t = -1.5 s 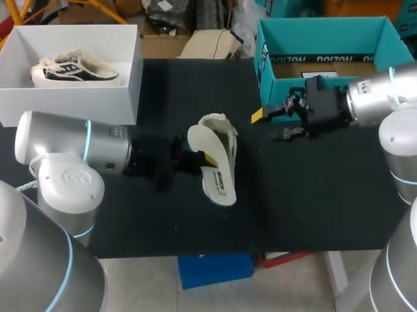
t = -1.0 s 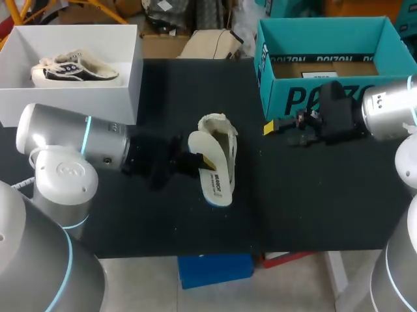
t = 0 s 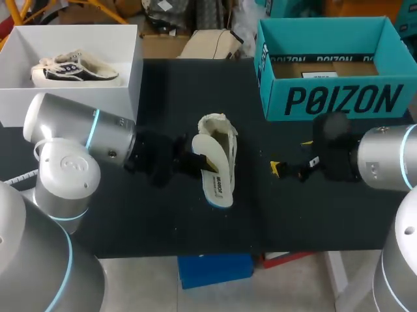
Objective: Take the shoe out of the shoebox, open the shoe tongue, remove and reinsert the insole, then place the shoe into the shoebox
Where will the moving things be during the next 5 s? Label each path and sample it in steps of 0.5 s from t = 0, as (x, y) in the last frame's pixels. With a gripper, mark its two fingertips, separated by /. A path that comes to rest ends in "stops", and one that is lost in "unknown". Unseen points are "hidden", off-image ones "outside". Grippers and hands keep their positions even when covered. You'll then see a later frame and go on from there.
white insole: (214, 170) (214, 179) (215, 187) (214, 186) (213, 186) (215, 179) (217, 172) (218, 165) (218, 164) stops
robot's left gripper: (217, 171)/(216, 173) (220, 173)/(218, 175) (218, 188)/(217, 190) (218, 187)/(216, 189) (216, 188)/(214, 190) (218, 182)/(216, 183) (219, 174)/(217, 176) (220, 165)/(218, 166) (227, 159)/(217, 168) (229, 161)/(213, 174) (222, 171)/(218, 175)
robot's right gripper: (273, 165)/(299, 150) (288, 176)/(317, 161) stops

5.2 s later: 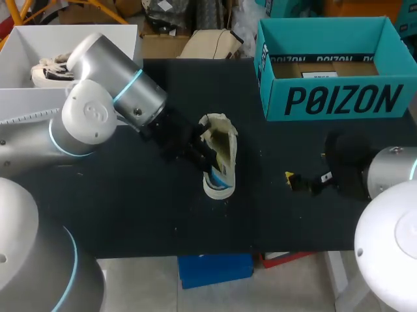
robot's left gripper: (221, 170)/(219, 172) (222, 169)/(220, 171) (222, 164)/(220, 166) (222, 160)/(220, 162) (227, 156)/(222, 160) (227, 148)/(214, 160) (219, 165)/(219, 165) (216, 173)/(216, 173) (219, 177)/(219, 177) (229, 167)/(229, 167) (201, 129)/(201, 129)

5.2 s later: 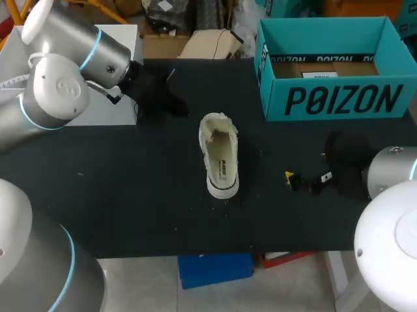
robot's left gripper: (191, 114)/(191, 114) (207, 102)/(207, 102) (229, 121)/(229, 121) (230, 135)/(230, 135) (235, 134)/(235, 134) (220, 119)/(220, 119) (207, 122)/(196, 131) (205, 113)/(186, 133) (189, 104)/(174, 135) (154, 115)/(149, 150) (149, 121)/(147, 157)

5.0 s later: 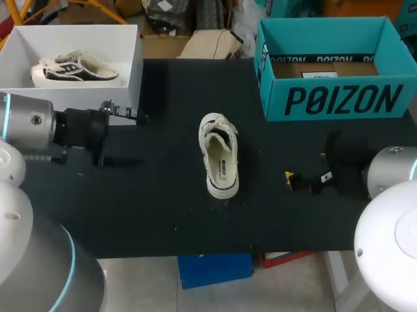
robot's right gripper: (288, 176)/(319, 160) (288, 176)/(319, 160) (287, 171)/(318, 158) (263, 157)/(296, 148) (256, 155)/(290, 150) (233, 142)/(262, 141) (222, 142)/(235, 141) (223, 143)/(235, 143) (228, 141)/(240, 140) (233, 135)/(244, 134) (238, 133)/(251, 131)

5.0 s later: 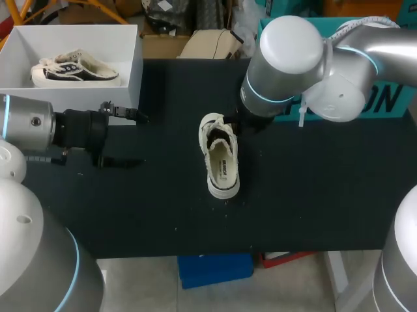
white insole: (220, 158) (220, 158) (220, 158) (221, 158) (221, 157) (222, 157) (236, 140) (249, 128) (259, 118) (285, 99) (316, 76)
black and white canvas shoe: (220, 155) (220, 155) (220, 155) (220, 155) (221, 154) (221, 154) (235, 137) (247, 124) (257, 114) (282, 94) (312, 72)
robot's right gripper: (238, 133)/(251, 131) (235, 135)/(247, 134) (231, 142)/(242, 140) (230, 145)/(240, 143) (230, 150)/(239, 149) (232, 148)/(232, 147) (242, 131)/(242, 131) (254, 116)/(254, 116) (256, 112)/(257, 112) (289, 83)/(289, 83) (312, 61)/(312, 61)

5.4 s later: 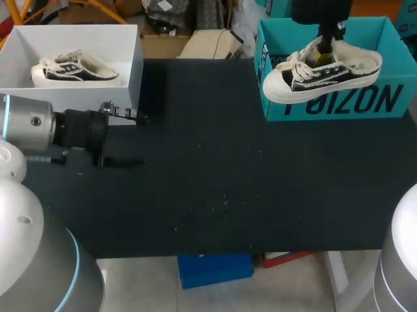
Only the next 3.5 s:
white insole: (327, 73) (337, 53) (337, 49) (335, 52) (333, 64) hidden hidden hidden
black and white canvas shoe: (322, 72) (333, 52) (334, 47) (332, 50) (330, 63) (326, 78) (323, 84) (323, 84)
robot's right gripper: (320, 61)/(320, 61) (330, 41)/(330, 40) (331, 33)/(331, 33) (330, 40)/(330, 40) (327, 56)/(327, 56) (325, 72)/(325, 72) (326, 74)/(325, 71) (332, 51)/(331, 47)

